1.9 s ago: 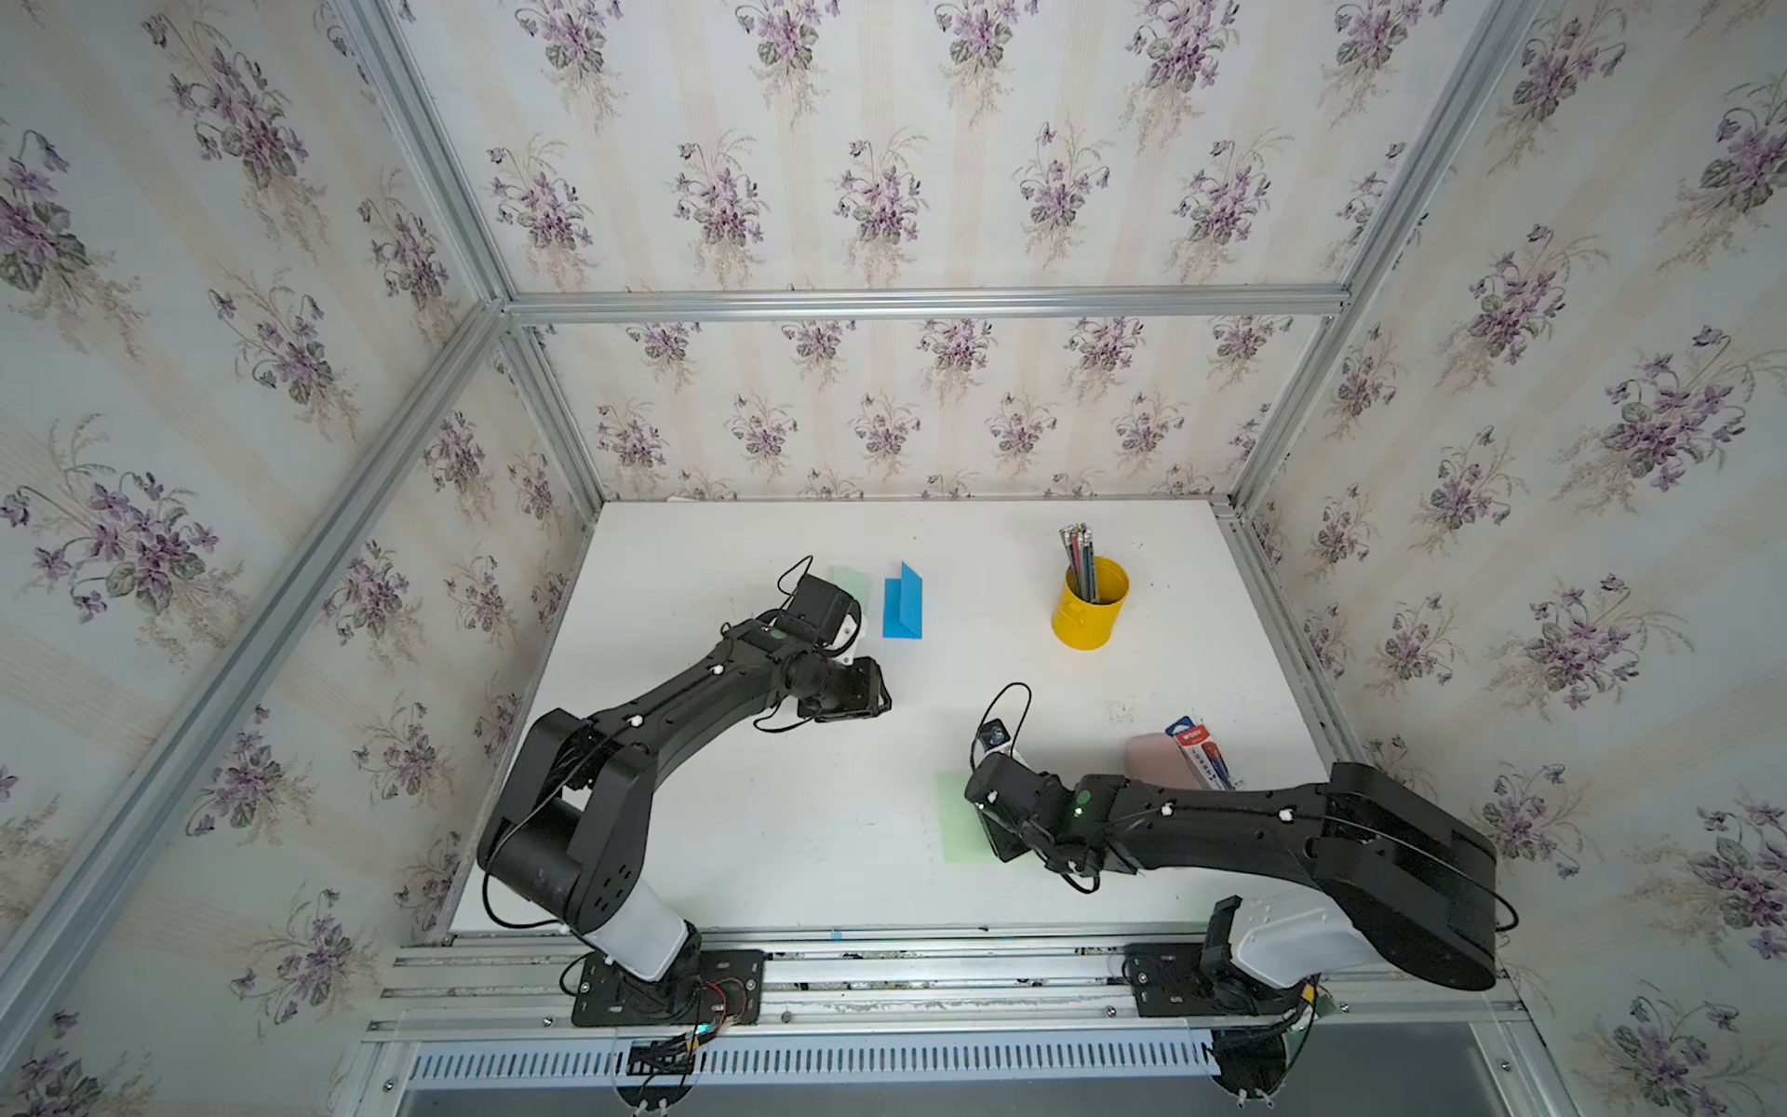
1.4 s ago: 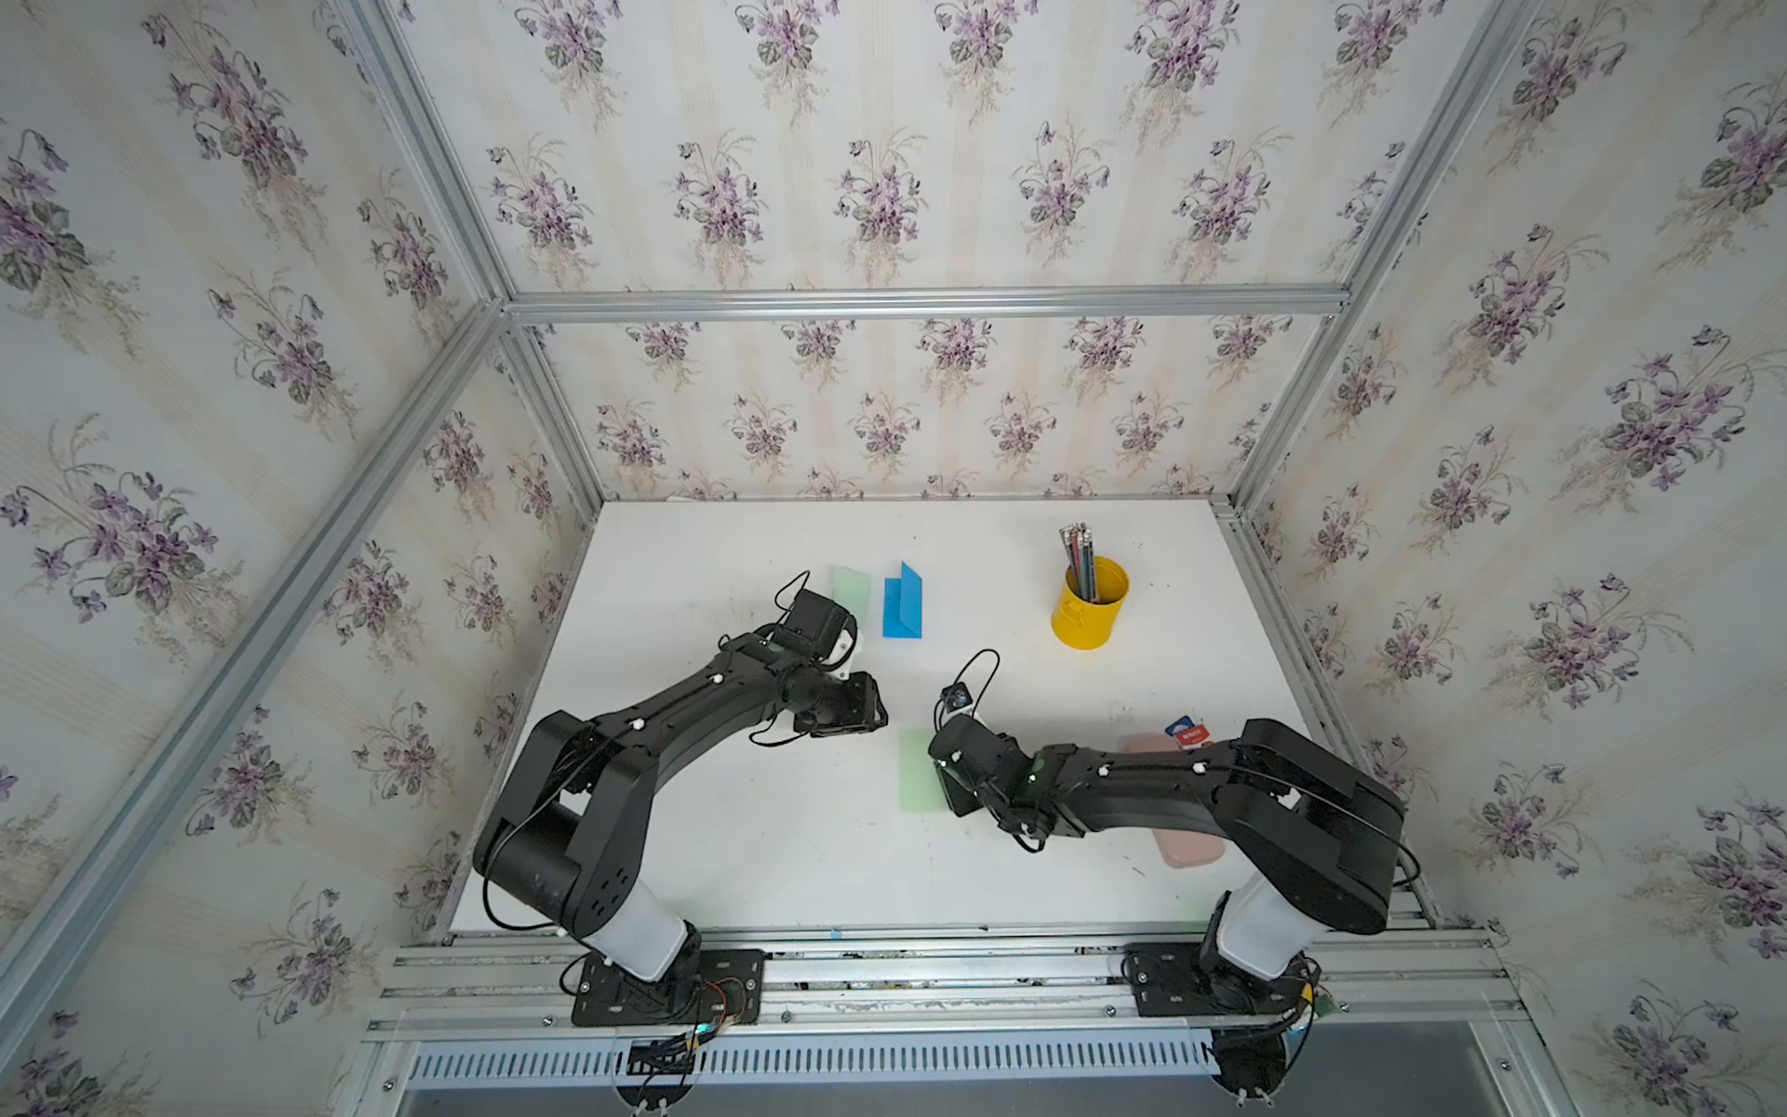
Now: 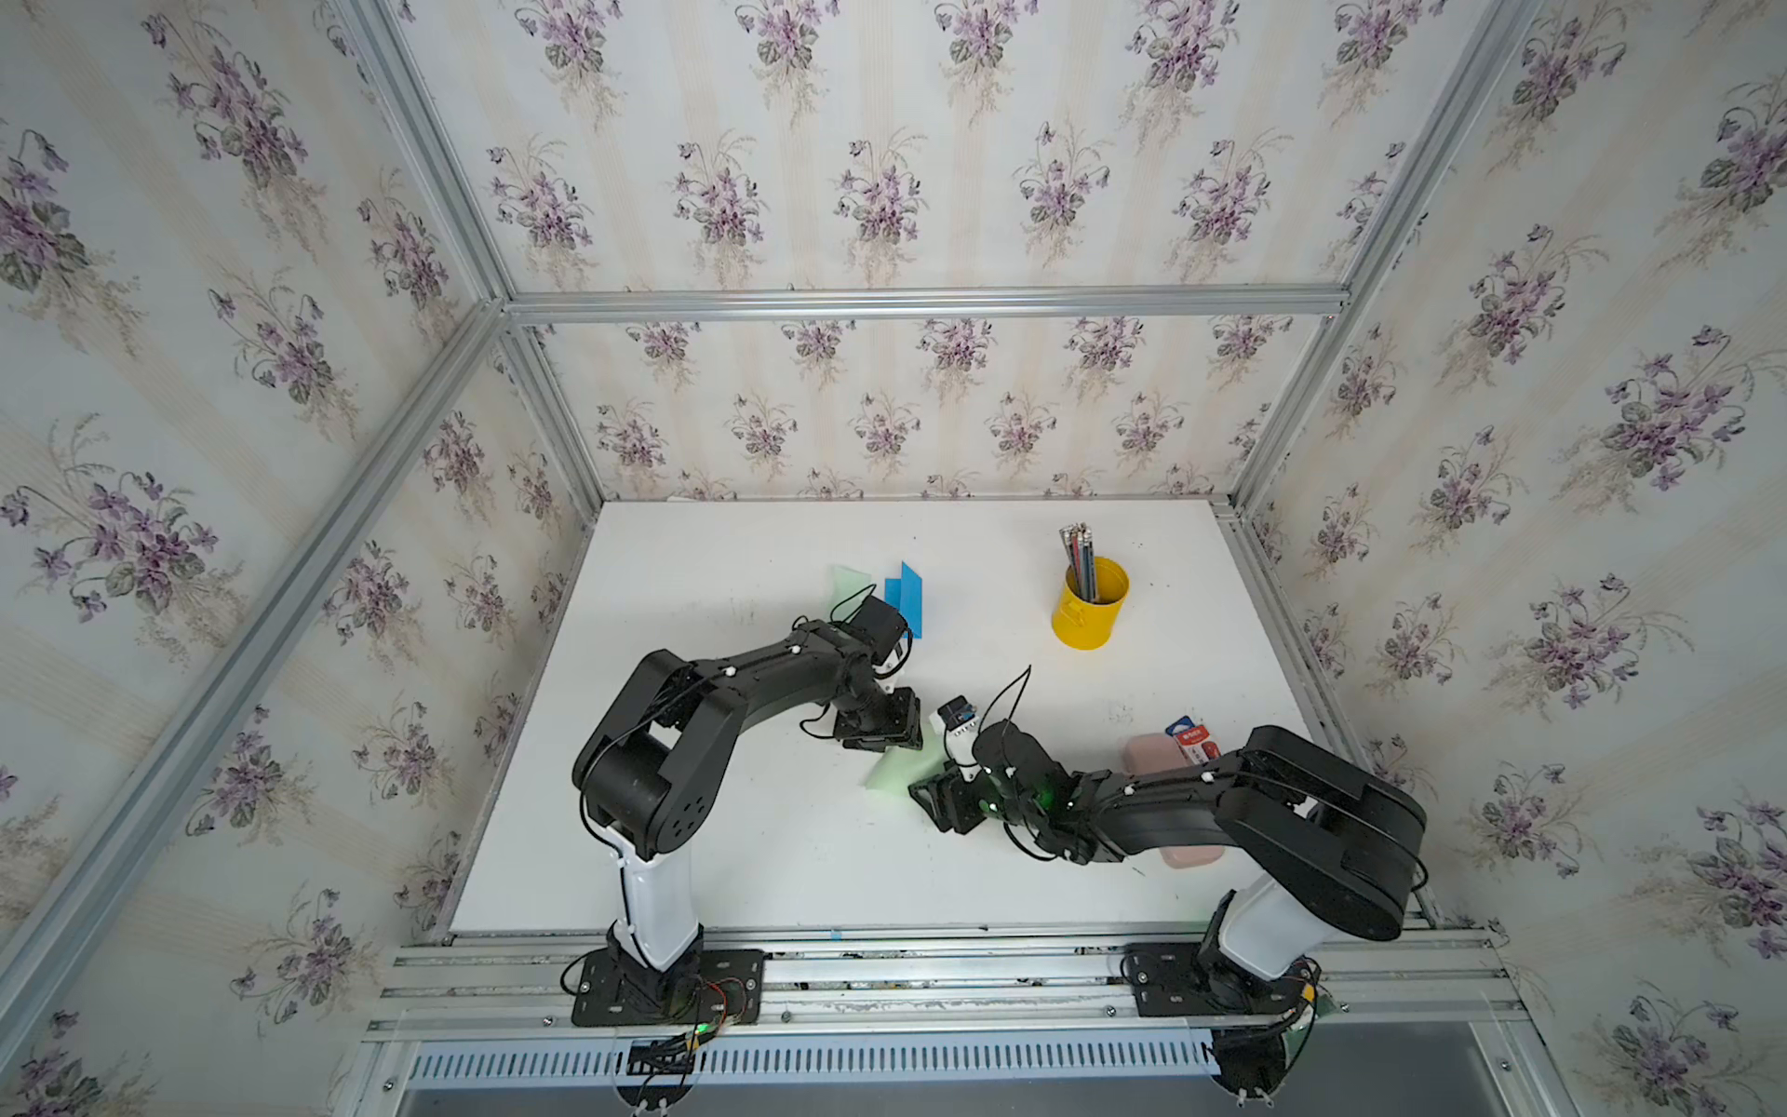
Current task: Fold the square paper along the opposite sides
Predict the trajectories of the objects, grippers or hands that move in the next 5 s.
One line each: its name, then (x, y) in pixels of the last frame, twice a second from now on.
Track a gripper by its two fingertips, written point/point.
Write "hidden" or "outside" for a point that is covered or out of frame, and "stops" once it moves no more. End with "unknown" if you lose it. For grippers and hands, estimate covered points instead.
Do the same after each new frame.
light green square paper: (907, 762) (904, 742) (900, 722) (905, 659) (913, 659) (910, 651) (911, 632) (897, 622) (899, 619) (886, 613) (892, 605)
robot's left gripper: (886, 748)/(920, 746) (887, 749)/(903, 749) (887, 715)/(891, 715) (889, 641)/(895, 640) (891, 642)/(897, 642) (866, 627)/(885, 625) (856, 629)/(871, 617) (863, 617)/(868, 613) (863, 626)/(863, 626) (856, 610)/(856, 610) (865, 601)/(865, 601)
robot's right gripper: (909, 792)/(941, 769) (907, 795)/(939, 771) (929, 732)/(961, 715) (931, 669)/(942, 667) (923, 657)/(923, 658) (937, 637)/(937, 637) (938, 611)/(938, 611) (939, 604)/(939, 604) (941, 604)/(941, 604) (952, 606)/(955, 606) (919, 607)/(922, 608)

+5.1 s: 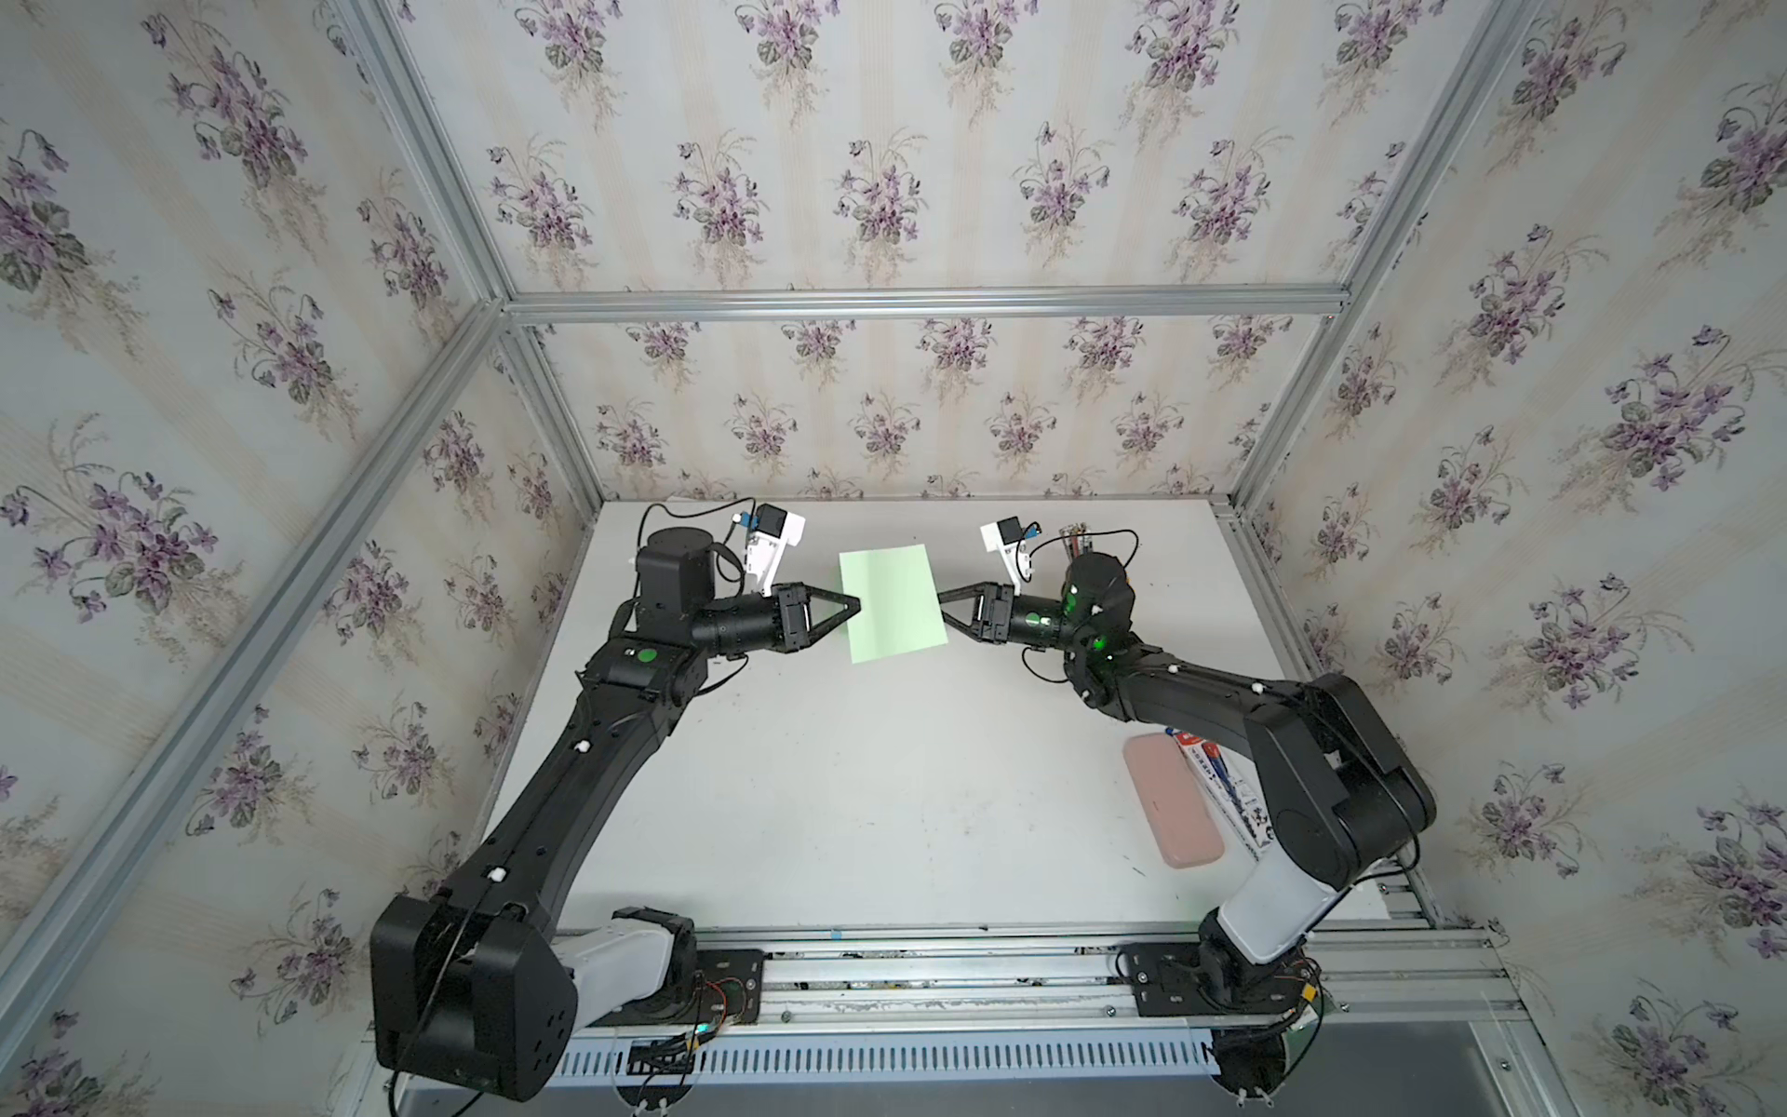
robot's right gripper: (921, 604)/(923, 604) (922, 610)/(921, 610) (878, 628)/(877, 624) (872, 626)/(871, 622) (873, 620)/(871, 618) (870, 620)/(868, 618) (867, 621)/(866, 619) (870, 620)/(868, 618) (891, 620)/(883, 617) stops

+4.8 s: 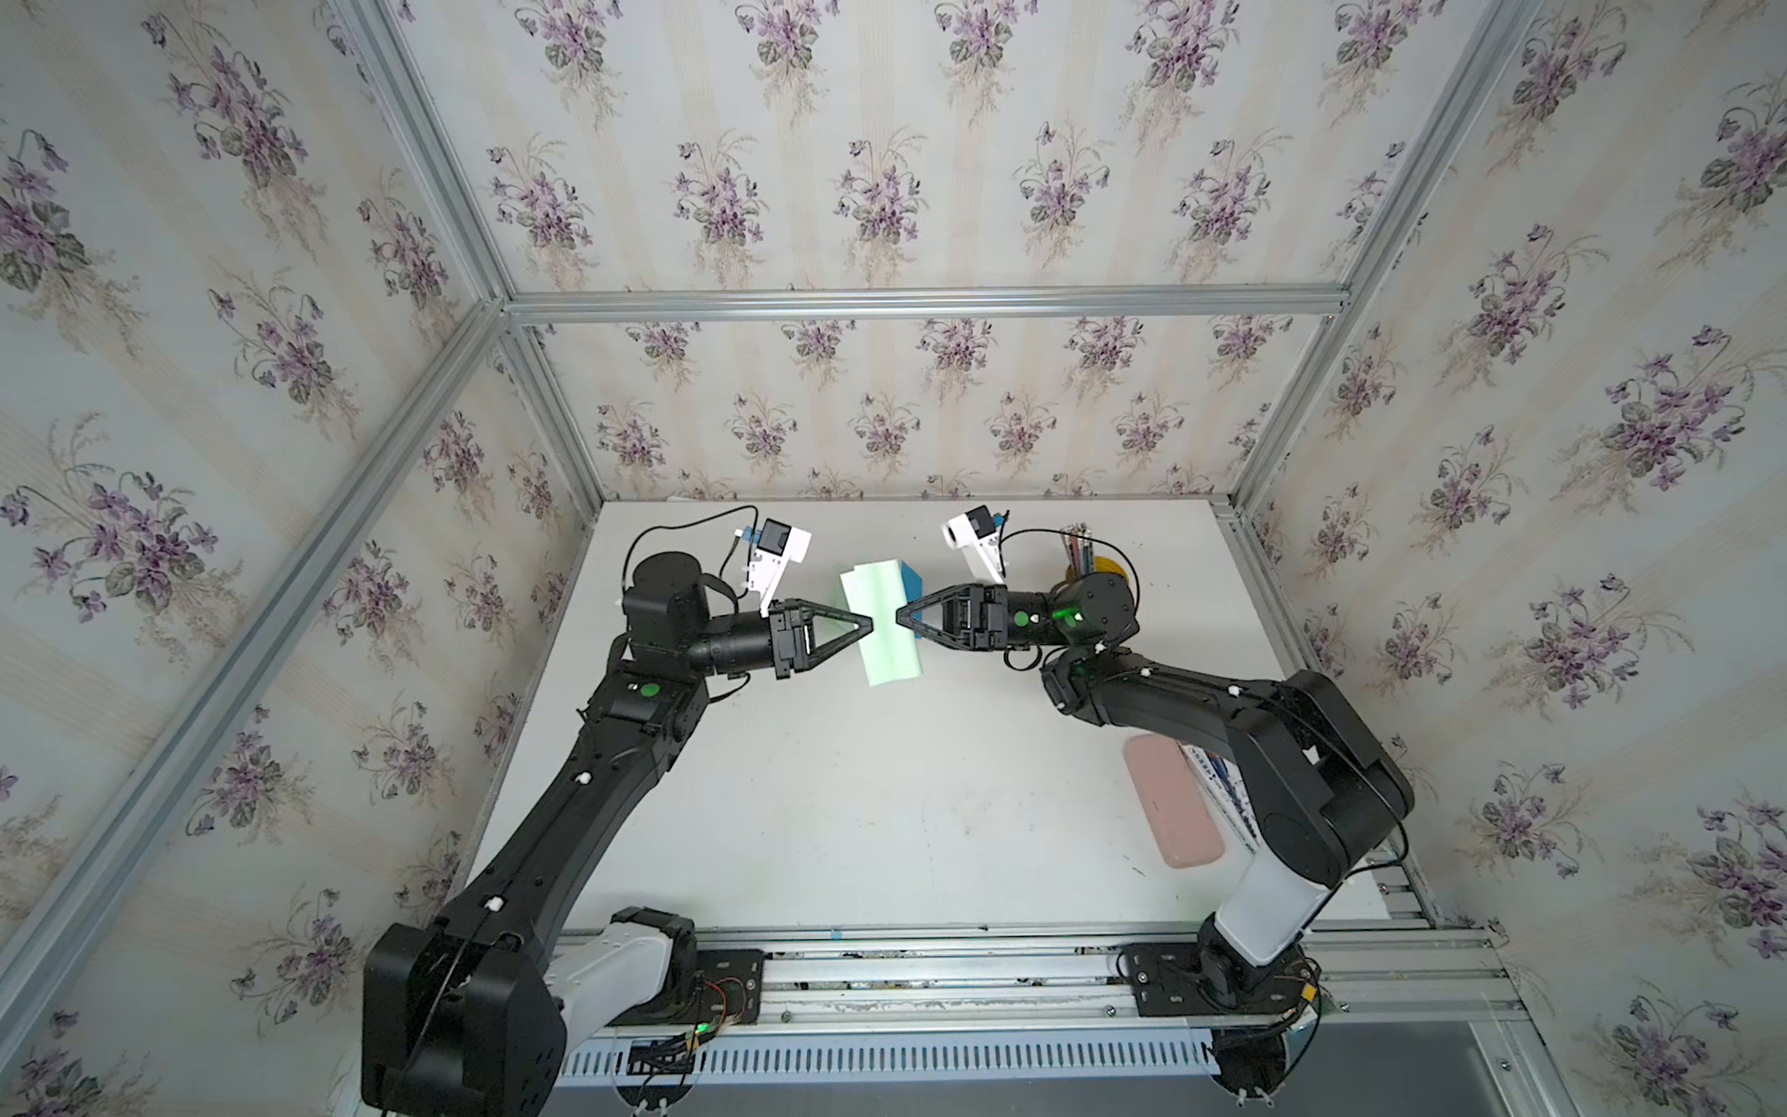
light green square paper: (882, 623) (882, 625) (879, 630) (874, 637) (865, 703) (856, 769) (854, 785) stops
robot's left gripper: (871, 624)/(871, 624) (870, 622)/(871, 623) (872, 623)/(873, 623) (867, 635)/(867, 635) (872, 754)/(872, 754) (855, 770)/(855, 770) stops
robot's right gripper: (898, 617)/(892, 616) (894, 619)/(891, 618) (890, 621)/(888, 620) (913, 615)/(911, 611) (915, 727)/(918, 724) (882, 754)/(882, 753) (859, 766)/(859, 765) stops

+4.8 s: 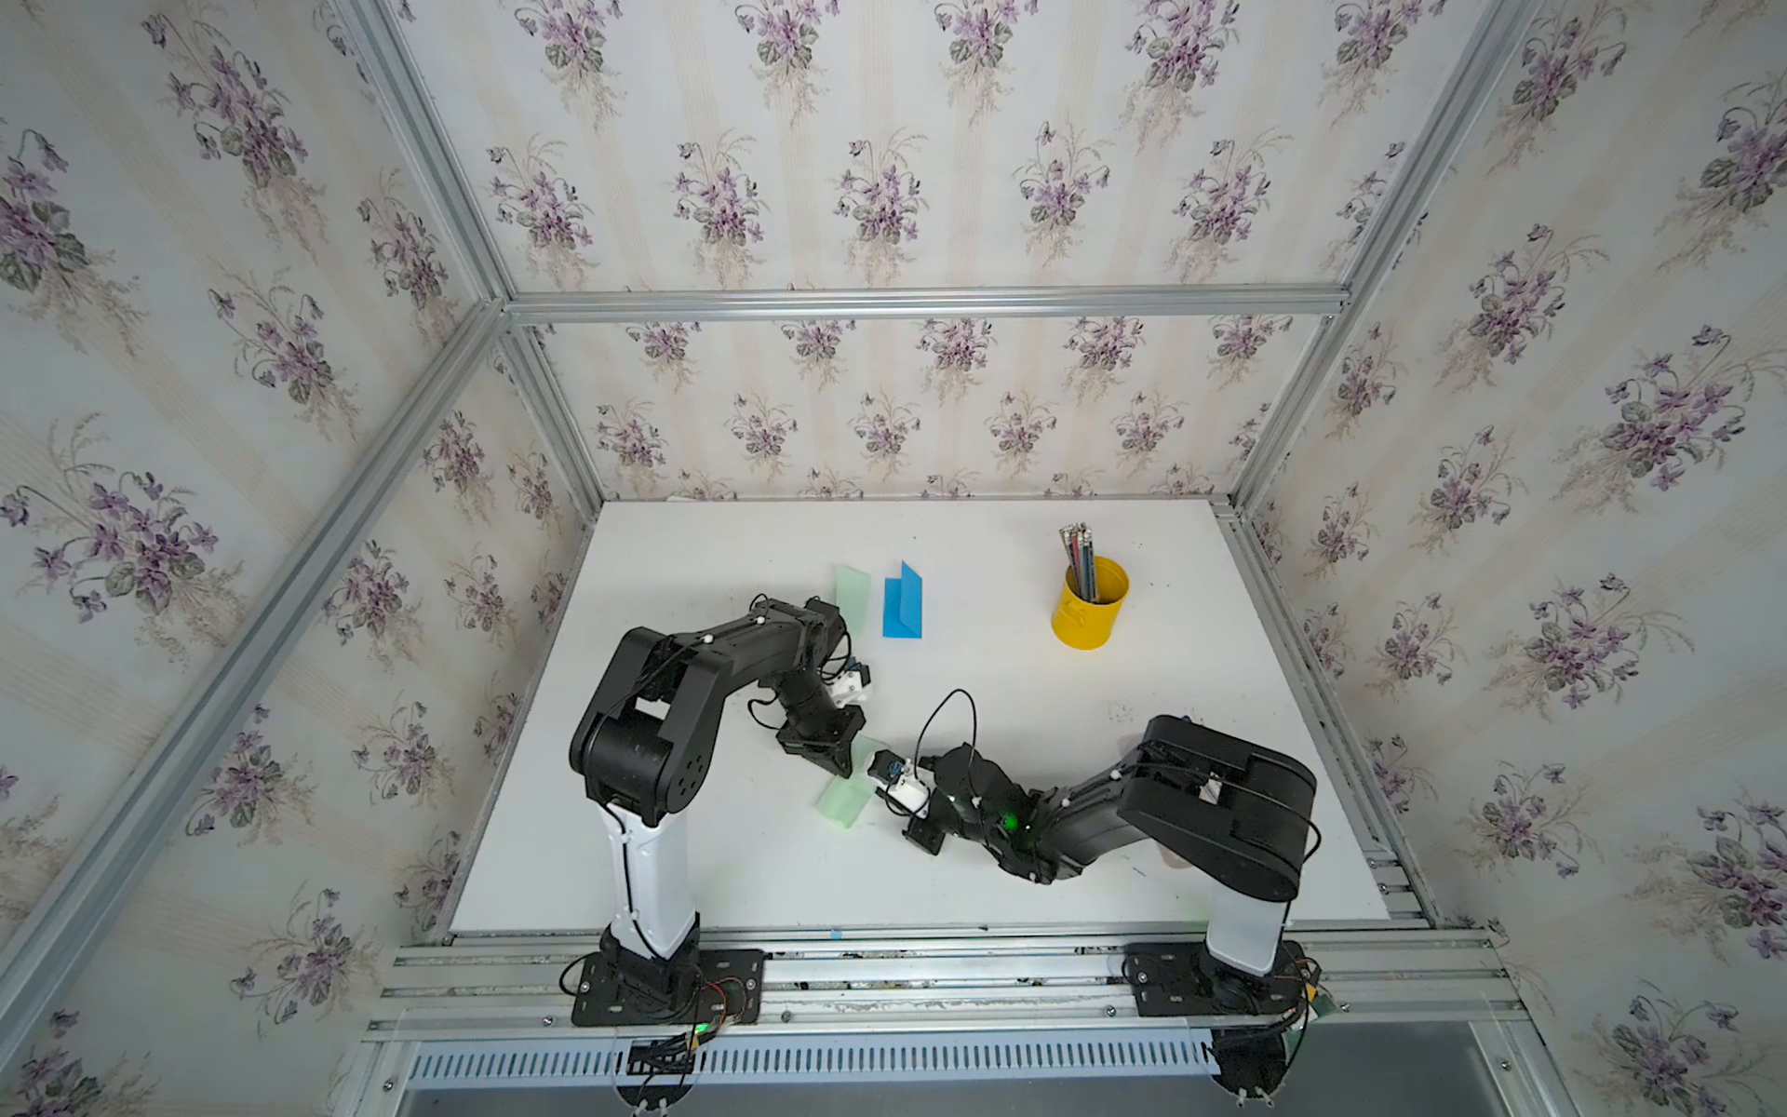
robot's right gripper: (877, 792)/(877, 791) (846, 781)/(846, 779) (843, 800)/(844, 799) (834, 825)/(835, 823) (856, 818)/(856, 817) (866, 756)/(867, 755) (876, 764)/(877, 763) (895, 746)/(896, 745) (894, 744)/(895, 742) (850, 770)/(851, 769) (841, 785)/(842, 783)

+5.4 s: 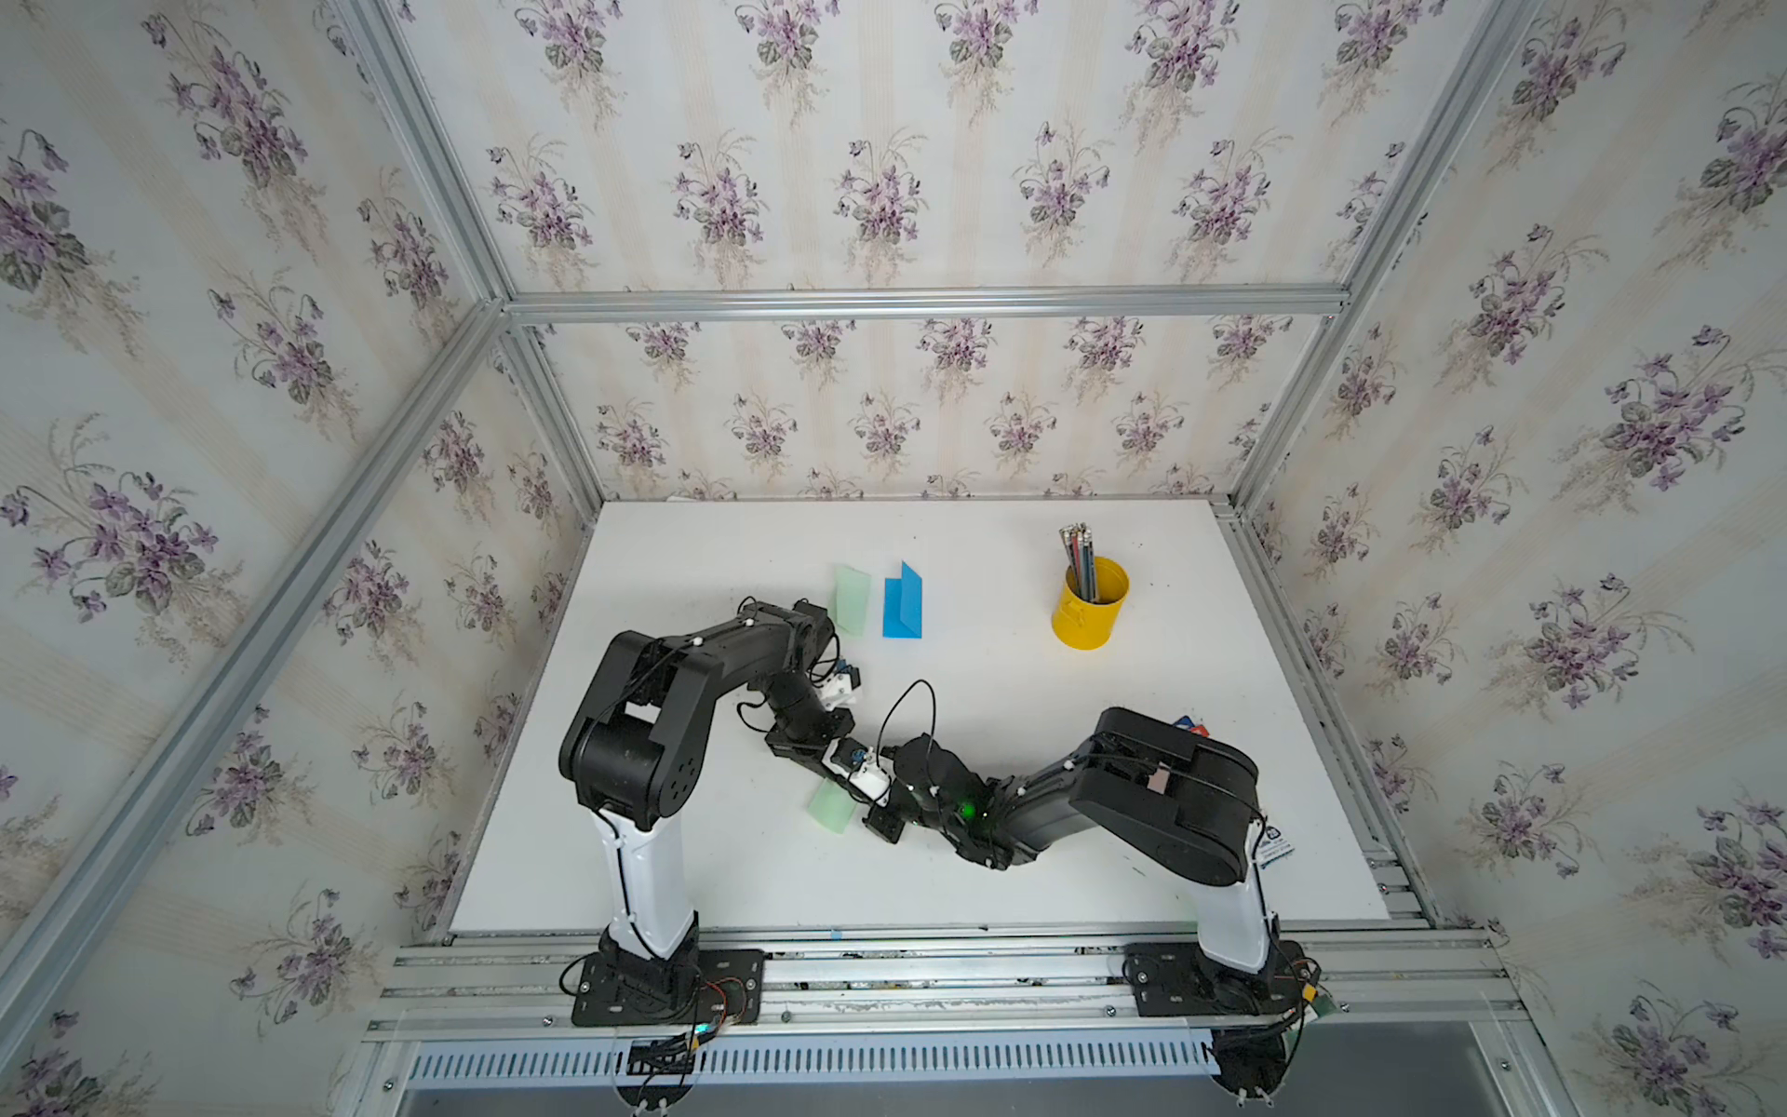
robot's right gripper: (840, 784)/(841, 783) (854, 791)/(854, 790) (864, 800)/(864, 799) (854, 793)/(855, 792) (841, 799)/(841, 798) (855, 820)/(855, 819) (831, 807)/(832, 806) (832, 816)/(833, 815) (832, 828)/(832, 826) (845, 841)/(845, 840) (859, 751)/(860, 750)

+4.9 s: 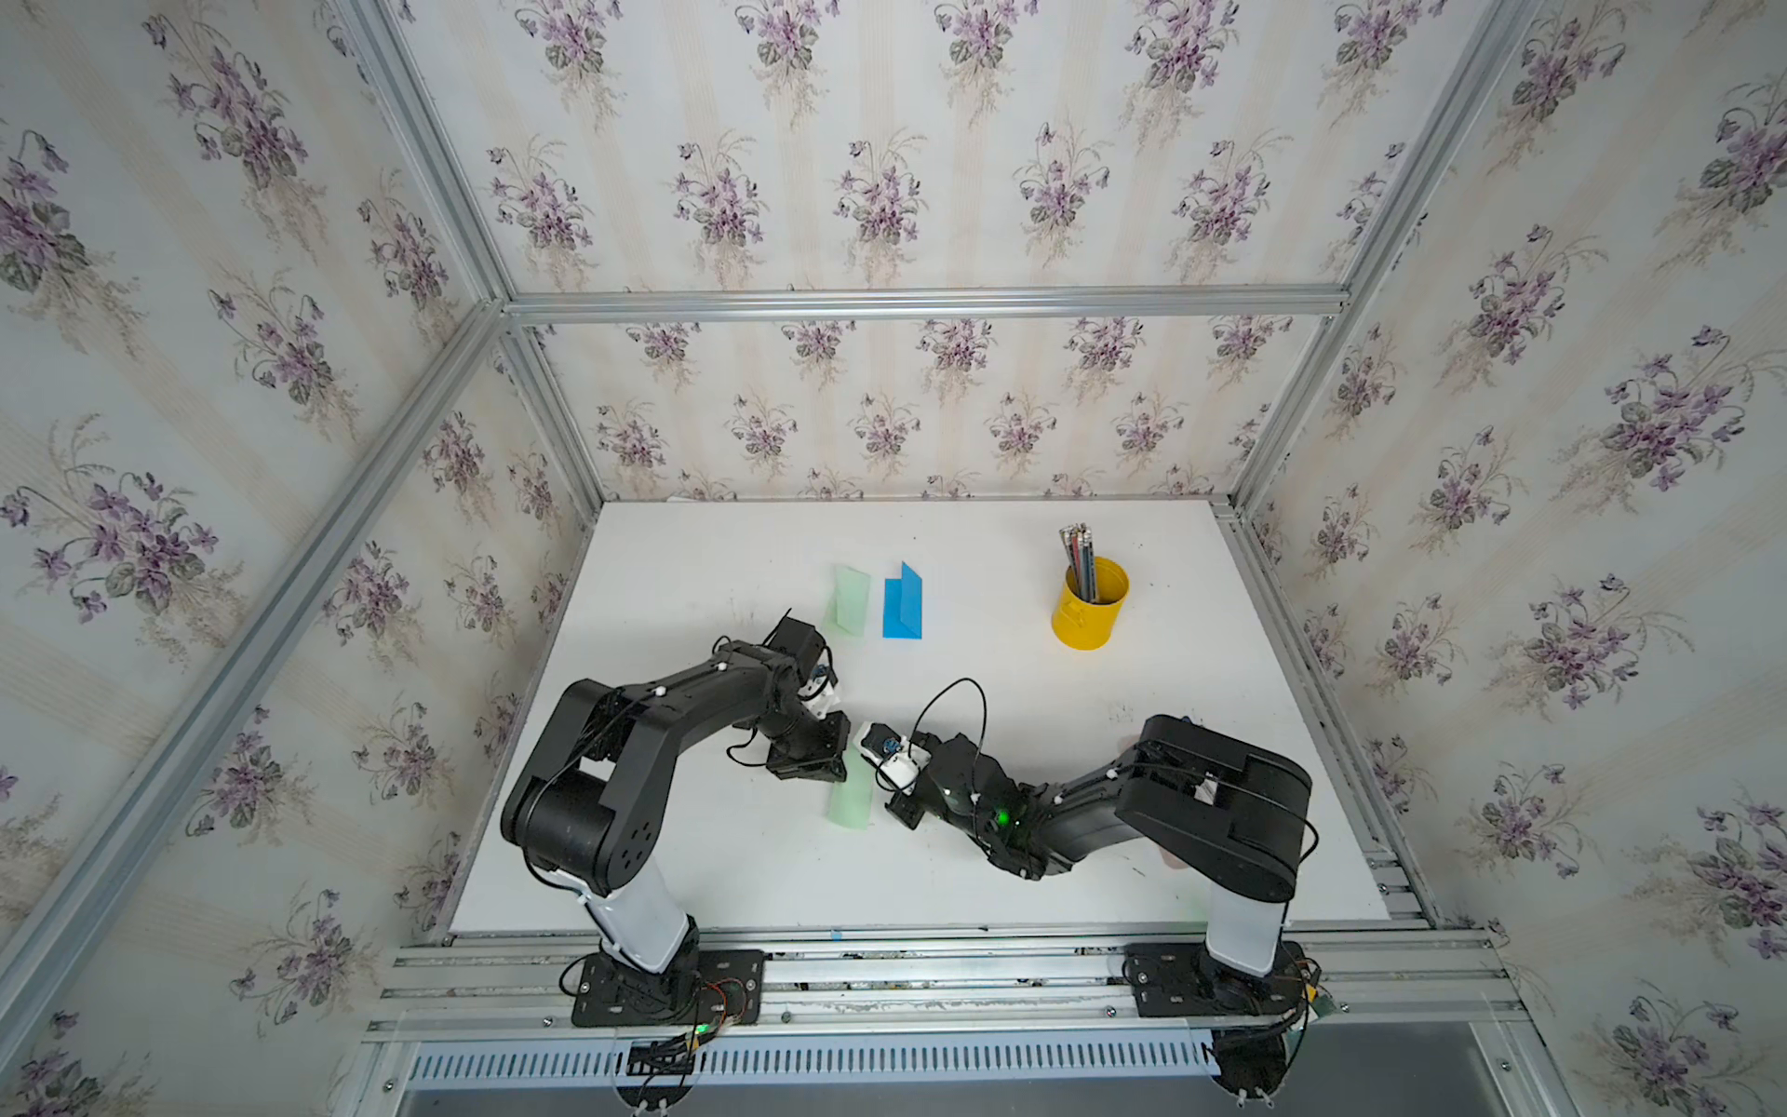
robot's right gripper: (862, 753)/(863, 752) (850, 747)/(851, 746) (860, 748)/(861, 747) (865, 740)/(866, 739) (885, 719)/(885, 718) (850, 739)/(851, 738) (842, 737)/(842, 736) (857, 730)/(858, 729) (863, 724)/(864, 723) (854, 748)/(854, 747) (853, 759)/(853, 758)

